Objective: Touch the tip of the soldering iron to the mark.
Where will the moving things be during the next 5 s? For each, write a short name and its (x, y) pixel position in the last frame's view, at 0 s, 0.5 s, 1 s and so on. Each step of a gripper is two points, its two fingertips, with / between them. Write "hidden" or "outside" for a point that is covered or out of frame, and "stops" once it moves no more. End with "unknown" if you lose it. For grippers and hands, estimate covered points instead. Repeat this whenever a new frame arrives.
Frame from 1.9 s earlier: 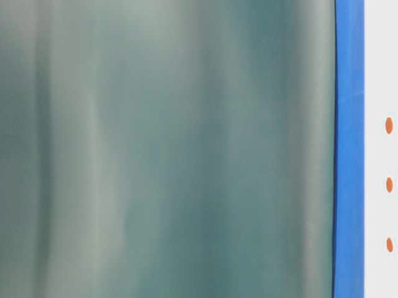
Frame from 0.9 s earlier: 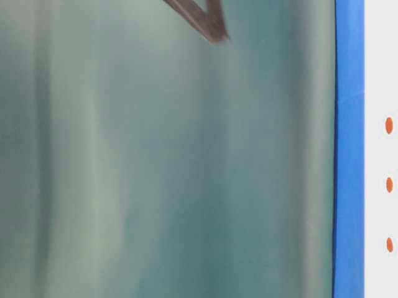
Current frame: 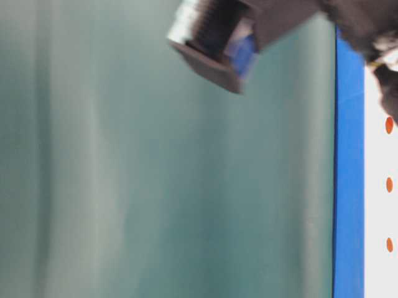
red-handled soldering iron: hidden hidden hidden hidden (309, 195) (276, 177) (266, 162) (256, 148) (283, 121) (288, 115) (286, 116)
black robot gripper: outside outside outside outside (325, 166)/(316, 168) (290, 149)/(282, 152) (277, 142)/(271, 144) (265, 135)/(260, 136) (288, 105)/(283, 108) (293, 99)/(288, 102) (291, 100)/(286, 103)

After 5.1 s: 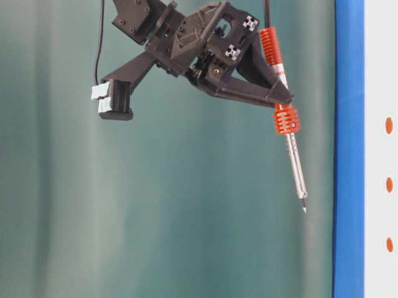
red-handled soldering iron: (286, 117) (318, 129) (350, 140) (363, 145) (360, 145) (341, 144) (323, 143) (302, 137) (277, 121) (264, 94) (262, 71)
black robot gripper: (291, 101)/(286, 103) (323, 112)/(318, 114) (356, 123)/(350, 126) (369, 128)/(364, 130) (366, 128)/(361, 130) (348, 128)/(342, 130) (329, 127)/(324, 130) (308, 121)/(303, 124) (283, 105)/(278, 108) (271, 77)/(266, 80) (270, 53)/(264, 57)

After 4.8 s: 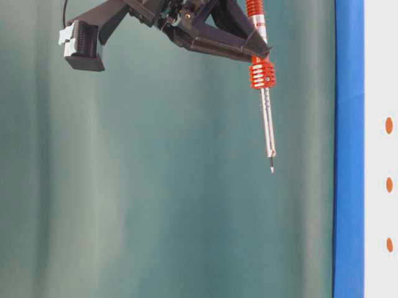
red-handled soldering iron: (262, 71) (263, 71) (273, 73) (333, 83) (362, 88) (364, 88) (365, 88) (366, 88) (341, 89) (297, 90) (248, 91)
black robot gripper: (269, 53)/(264, 57) (271, 53)/(265, 57) (280, 55)/(274, 59) (338, 65)/(333, 68) (370, 70)/(364, 73) (372, 69)/(366, 72) (372, 69)/(366, 72) (372, 69)/(366, 72) (347, 70)/(341, 74) (303, 71)/(297, 75) (254, 72)/(248, 76)

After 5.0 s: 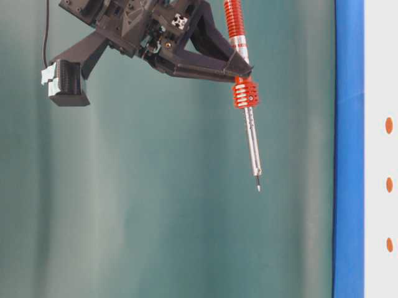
red-handled soldering iron: (245, 91) (249, 52) (247, 20) (264, 19) (305, 24) (342, 29) (361, 30) (361, 30) (361, 30) (334, 34) (306, 27)
black robot gripper: (251, 72)/(246, 76) (254, 33)/(249, 37) (252, 2)/(246, 5) (269, 2)/(263, 4) (309, 5)/(303, 9) (347, 8)/(341, 13) (367, 9)/(361, 14) (368, 9)/(361, 14) (368, 9)/(361, 14) (339, 14)/(333, 18) (312, 11)/(306, 13)

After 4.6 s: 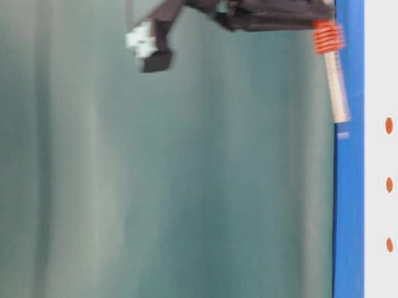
red-handled soldering iron: (328, 35) (301, 25) (274, 16) (260, 7) (298, 1) (318, 66) hidden hidden hidden hidden hidden
black robot gripper: (333, 15)/(327, 19) (307, 10)/(301, 12) (281, 4)/(275, 5) (261, 0)/(254, 0) outside (338, 47)/(328, 53) outside outside outside outside outside

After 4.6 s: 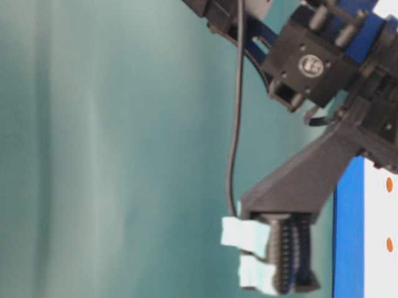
black robot gripper: outside outside outside (322, 146)/(314, 148) (253, 79)/(247, 81) (213, 40)/(207, 41) outside outside outside outside outside

